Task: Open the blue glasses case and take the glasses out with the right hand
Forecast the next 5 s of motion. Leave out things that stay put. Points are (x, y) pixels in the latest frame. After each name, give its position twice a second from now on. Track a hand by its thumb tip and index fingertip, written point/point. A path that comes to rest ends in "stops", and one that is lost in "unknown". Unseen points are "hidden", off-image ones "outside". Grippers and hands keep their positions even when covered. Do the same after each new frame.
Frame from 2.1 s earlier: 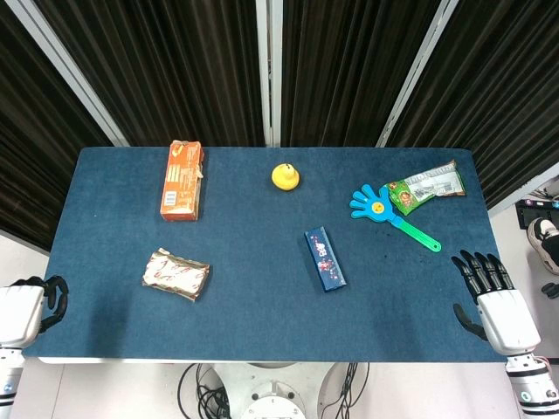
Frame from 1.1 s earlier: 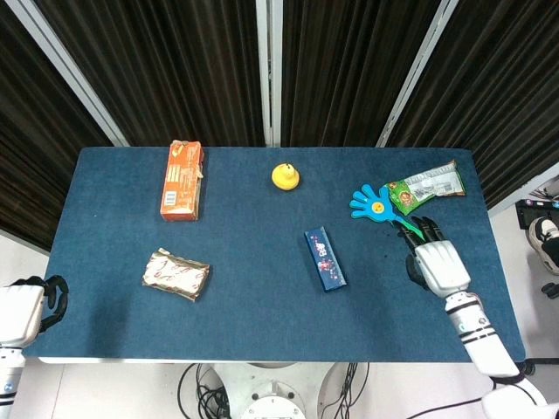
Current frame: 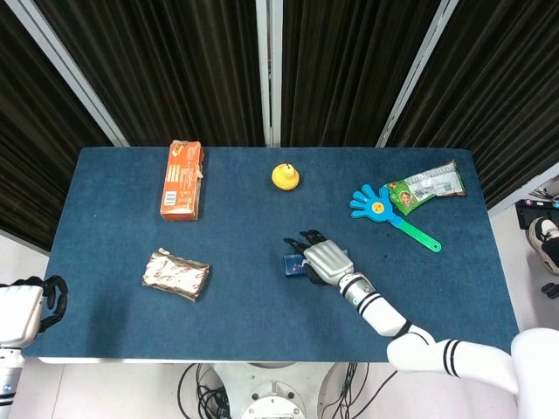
blue glasses case: (316, 263) (314, 264) (314, 264) (314, 264) (314, 264) (315, 262) (312, 253) (311, 251) (311, 251) (323, 252) (323, 273)
thin-framed glasses: hidden hidden hidden hidden hidden hidden (318, 262) (318, 262) (318, 262) (321, 265) (310, 271)
right hand: (306, 264)/(285, 240) (316, 275)/(293, 239) (319, 273)/(298, 242) (324, 272)/(303, 244) (322, 269)/(304, 245) (323, 262)/(307, 245) (310, 250)/(291, 221) (325, 282)/(297, 243) (346, 274)/(325, 244) (355, 292)/(330, 263) (319, 310)/(291, 286)

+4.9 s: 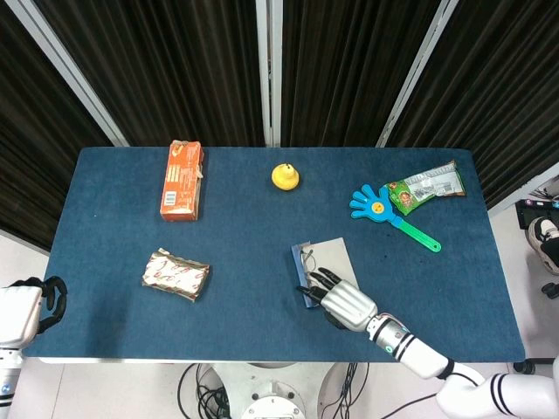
blue glasses case: (326, 272) (310, 274) (310, 274) (317, 271) (326, 267) (325, 268) (325, 268) (325, 268) (325, 268) (324, 267) (314, 254)
thin-framed glasses: (312, 272) (301, 266) (301, 266) (309, 261) (319, 254) (316, 256) (316, 256) (316, 256) (316, 256) (315, 254) (308, 243)
right hand: (325, 312)/(297, 288) (293, 303)/(266, 278) (285, 312)/(252, 291) (287, 301)/(259, 282) (302, 268)/(278, 247) (312, 250)/(296, 230) (313, 250)/(301, 235) (313, 250)/(303, 238) (314, 251)/(305, 240) (312, 249)/(303, 240) (307, 242)/(298, 225)

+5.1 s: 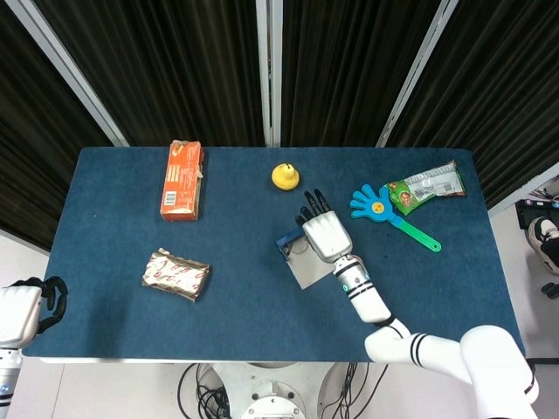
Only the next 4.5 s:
thin-framed glasses: (307, 240) (318, 260) (326, 271) (326, 271) (326, 271) (326, 271) (319, 276) (300, 289) (277, 304) (276, 304)
right hand: (306, 240)/(297, 221) (306, 240)/(296, 217) (313, 248)/(302, 227) (325, 265)/(312, 247) (328, 271)/(316, 259) (326, 269)/(319, 262) (319, 273)/(313, 266) (298, 285)/(292, 280) (286, 297)/(273, 285) (337, 277)/(312, 244)

